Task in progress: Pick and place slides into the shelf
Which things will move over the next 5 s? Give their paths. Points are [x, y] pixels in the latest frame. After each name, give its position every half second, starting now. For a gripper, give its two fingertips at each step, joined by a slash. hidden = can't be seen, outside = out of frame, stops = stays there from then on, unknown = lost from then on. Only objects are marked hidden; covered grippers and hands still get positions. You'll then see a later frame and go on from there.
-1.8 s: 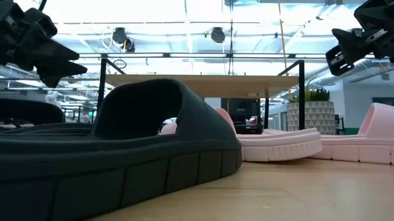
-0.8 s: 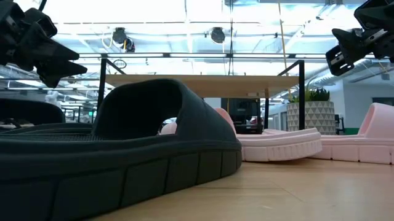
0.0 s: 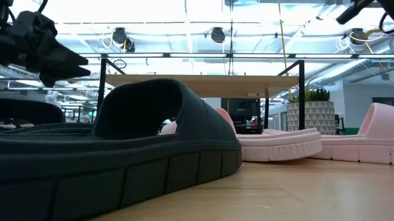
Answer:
robot's left gripper: [93, 73]/[91, 64] [97, 50]/[96, 34] [94, 16]/outside outside outside outside outside outside outside outside/[15, 83] [8, 81]/[32, 86]

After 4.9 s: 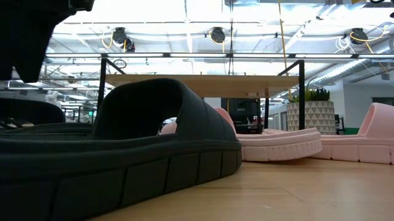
black slide sandal: [37, 130] [37, 130] [37, 130] [37, 129] [37, 128] [43, 92] [79, 46] [153, 19] [191, 5] [176, 14] [161, 29]
black slide sandal: [111, 152] [111, 152] [111, 152] [111, 152] [111, 152] [118, 154] [124, 156] stops
robot's left gripper: [4, 81]/[29, 85] [15, 80]/[36, 87] [7, 96]/[27, 106] outside/[4, 118] outside [7, 87]/[7, 87] outside outside outside [172, 21]/[172, 21] [155, 49]/[155, 49]

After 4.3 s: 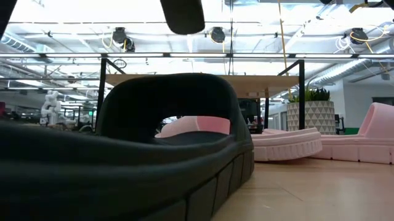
black slide sandal: [182, 7] [167, 23] [152, 38] [139, 52] [138, 61] [137, 65] stops
robot's left gripper: outside [162, 45]/[162, 45] [145, 40]/[145, 40] [144, 49]/[144, 49] [145, 61]/[145, 61] [141, 66]/[141, 67] [142, 64]/[141, 68] [142, 57]/[142, 62] [140, 12]/[137, 4] outside [143, 27]/outside

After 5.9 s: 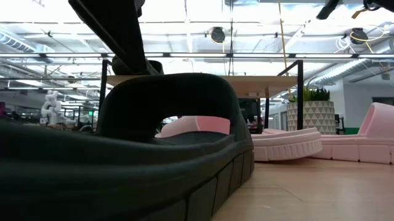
black slide sandal: [124, 156] [124, 156] [122, 157] [118, 155] [125, 107] [132, 61] [214, 1] [208, 4] [195, 19] [186, 49] [182, 58]
robot's left gripper: [142, 73]/[137, 57] [138, 83]/[131, 71] [144, 100]/[140, 95] [144, 116]/[142, 123] [154, 117]/[154, 118] outside outside outside [184, 24]/[184, 24] [174, 57]/[174, 57] [171, 62]/[171, 62]

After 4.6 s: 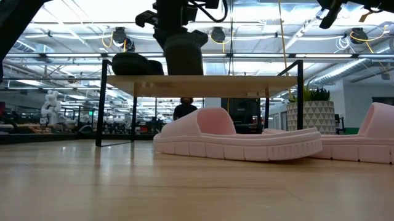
black slide sandal: [184, 55] [181, 58] [180, 59] [176, 63] stops
robot's left gripper: [173, 58]/[173, 58] [171, 63]/[171, 63] [170, 64]/[170, 64] [165, 71]/[165, 71] [162, 72]/[165, 75] [160, 72]/[166, 76] [162, 68]/[171, 73] [163, 66]/[172, 72] [162, 60]/[171, 65] [161, 31]/[172, 31] outside

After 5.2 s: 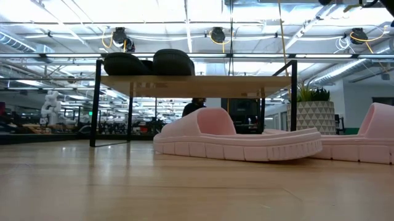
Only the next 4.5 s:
robot's right gripper: outside outside outside outside outside [252, 46]/[238, 42] [237, 85]/[225, 73] [227, 86]/[217, 73] [227, 91]/[217, 77] [225, 96]/[215, 82]

